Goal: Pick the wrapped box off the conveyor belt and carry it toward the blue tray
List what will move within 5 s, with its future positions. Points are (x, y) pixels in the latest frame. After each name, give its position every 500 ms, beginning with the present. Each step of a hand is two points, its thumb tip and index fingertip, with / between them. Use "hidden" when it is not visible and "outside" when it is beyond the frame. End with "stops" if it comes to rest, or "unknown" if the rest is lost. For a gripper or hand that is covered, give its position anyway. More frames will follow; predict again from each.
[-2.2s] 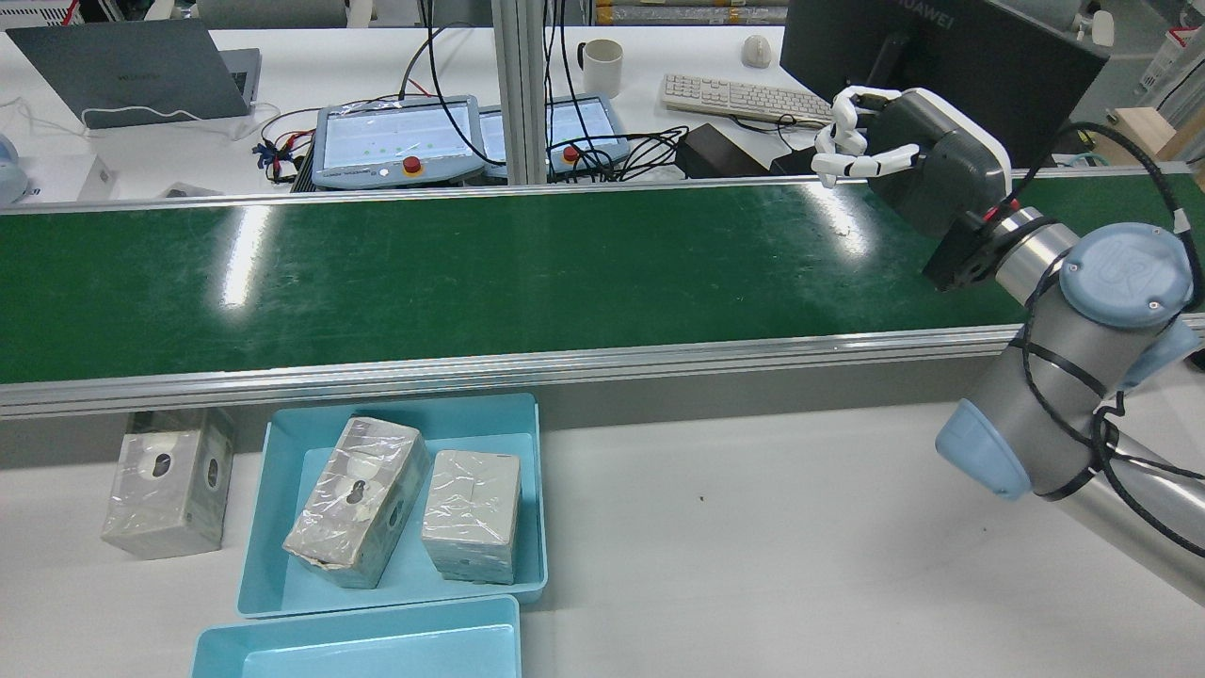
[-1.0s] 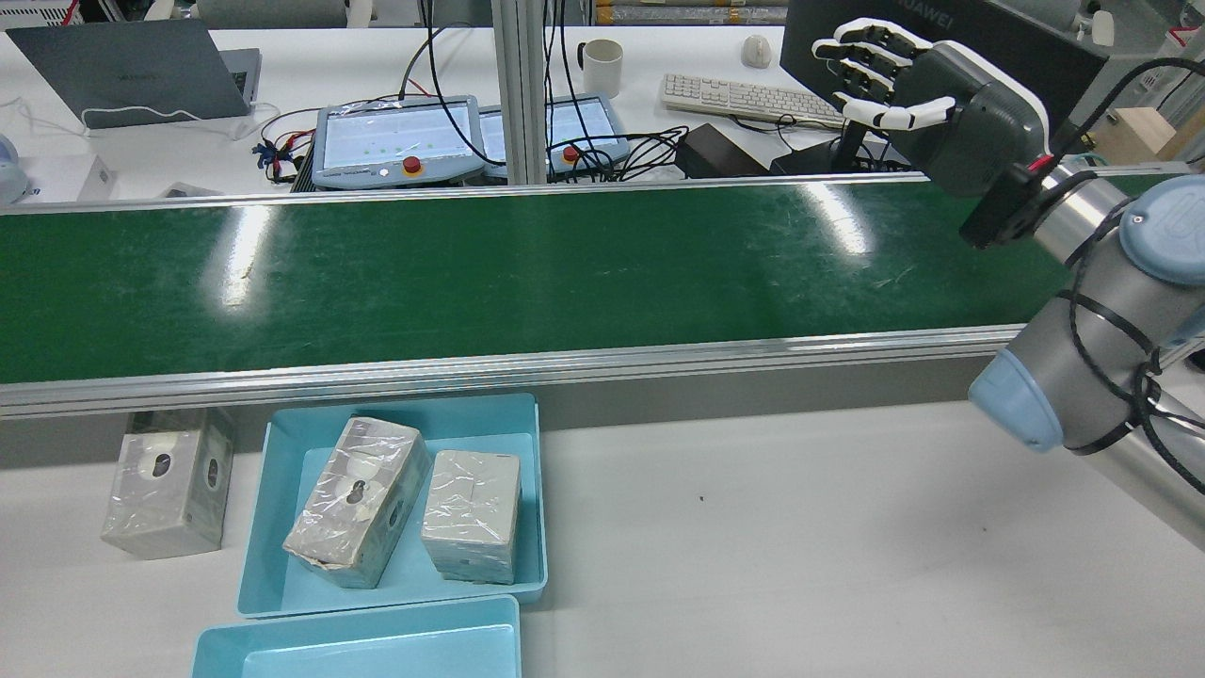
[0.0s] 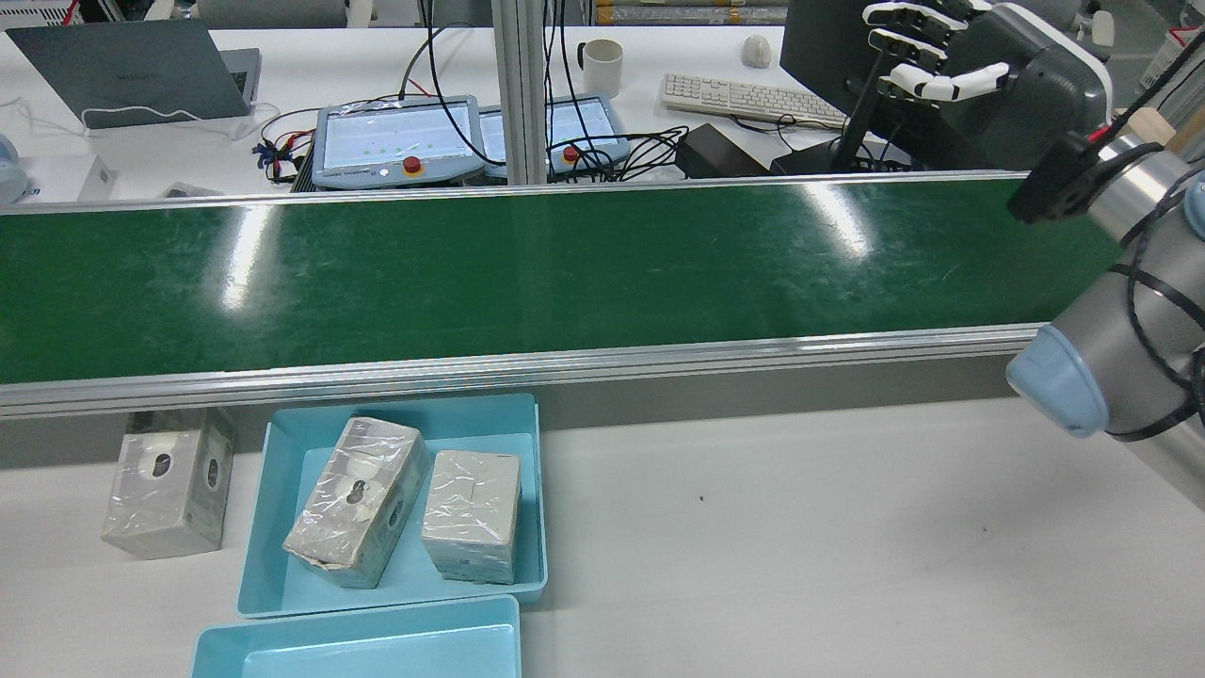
white plastic-wrapped box: hidden hidden hidden (6, 262) (12, 260) (23, 252) (34, 241) (49, 233) (71, 230) (92, 227) (119, 225)
grey-white plastic-wrapped box: (169, 484) (169, 484) (169, 484) (169, 484) (171, 485) (159, 487) (138, 489) (124, 490) hidden hidden hidden
metal reacher claw tool: hidden hidden hidden (30, 565) (78, 544) (103, 522) (86, 509) (75, 501) hidden hidden hidden
black and white five-fingered robot hand: (892, 75)/(872, 38) (883, 67)/(860, 35) (856, 75)/(836, 52) (834, 85)/(816, 51) (837, 74)/(818, 28) (846, 62)/(826, 13) (848, 59)/(827, 10) (829, 73)/(809, 26) (775, 118)/(754, 75) (721, 162)/(700, 125) (711, 162)/(693, 128)

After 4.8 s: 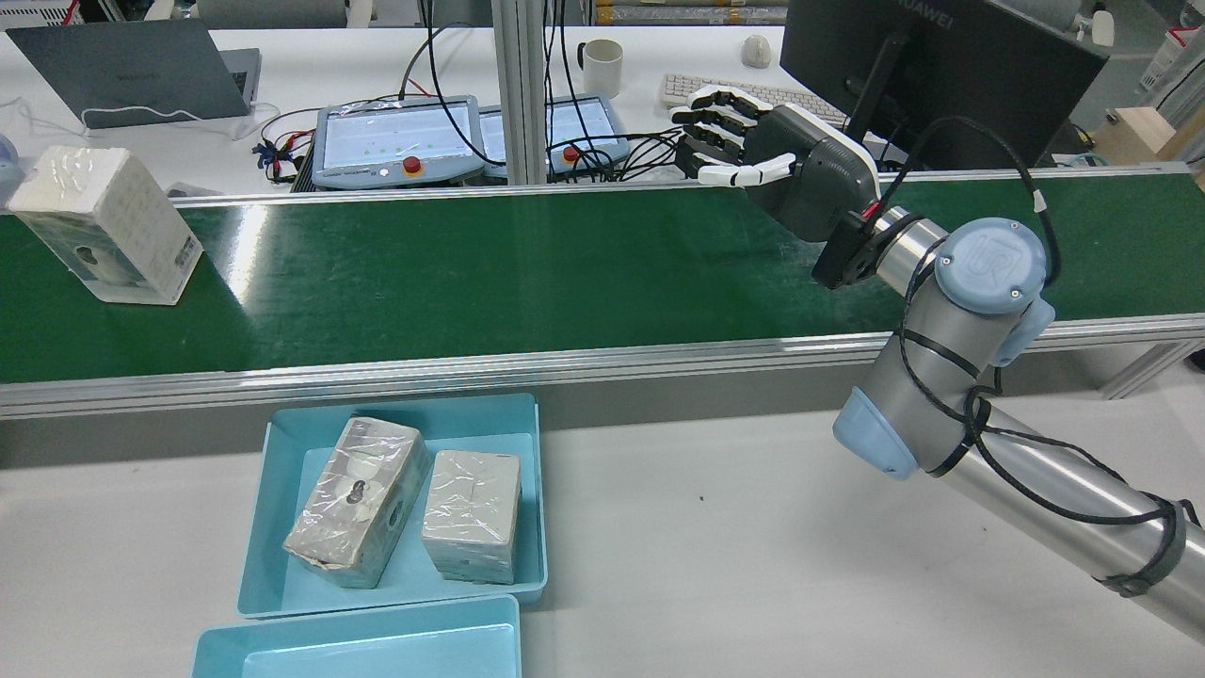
white plastic-wrapped box: (109, 226) (137, 224) (169, 222) (200, 221) (231, 219) (262, 218) (292, 217) (323, 215) (353, 215) (379, 213) (409, 211)
black and white five-fingered robot hand: (700, 175)/(678, 143) (730, 138)/(721, 100) (749, 121)/(742, 87) (735, 142)/(729, 102) (730, 148)/(723, 104) (727, 149)/(718, 101) (724, 150)/(713, 98) (723, 151)/(712, 98) (718, 158)/(706, 103) (716, 162)/(706, 109) (691, 196)/(677, 147)

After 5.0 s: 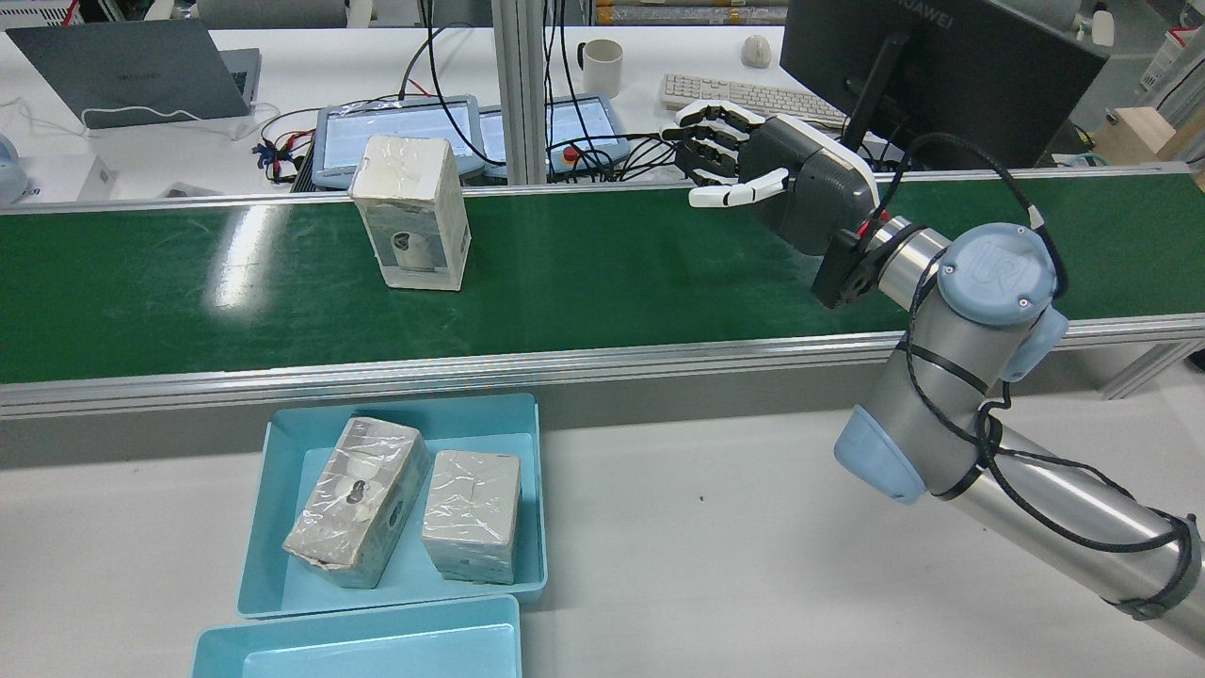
white plastic-wrapped box: (410, 211) (441, 210) (470, 209) (498, 207) (527, 205) (558, 204) (589, 203) (618, 203) (633, 201) stops
black and white five-fingered robot hand: (689, 198)/(676, 149) (683, 203)/(673, 151) (678, 206)/(670, 152) (677, 201)/(670, 151) (670, 200)/(667, 150) (659, 201)/(659, 149) (651, 204)/(653, 151) (650, 208)/(653, 153) (646, 203)/(654, 144) (635, 190)/(646, 127) (625, 178)/(638, 109)

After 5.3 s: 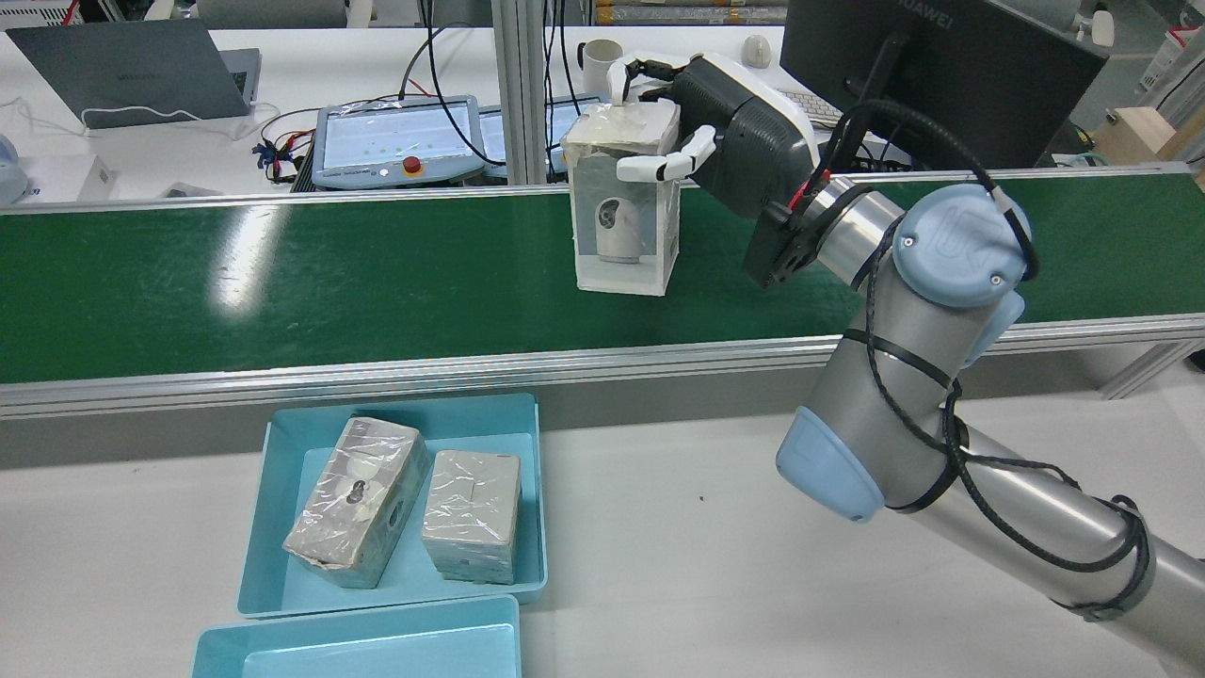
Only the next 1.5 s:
white plastic-wrapped box: (623, 196) (507, 316) (414, 410) (423, 396)
black and white five-fingered robot hand: (618, 169)/(633, 98) (502, 328)/(516, 218) (415, 452)/(425, 312) (446, 435)/(441, 299)

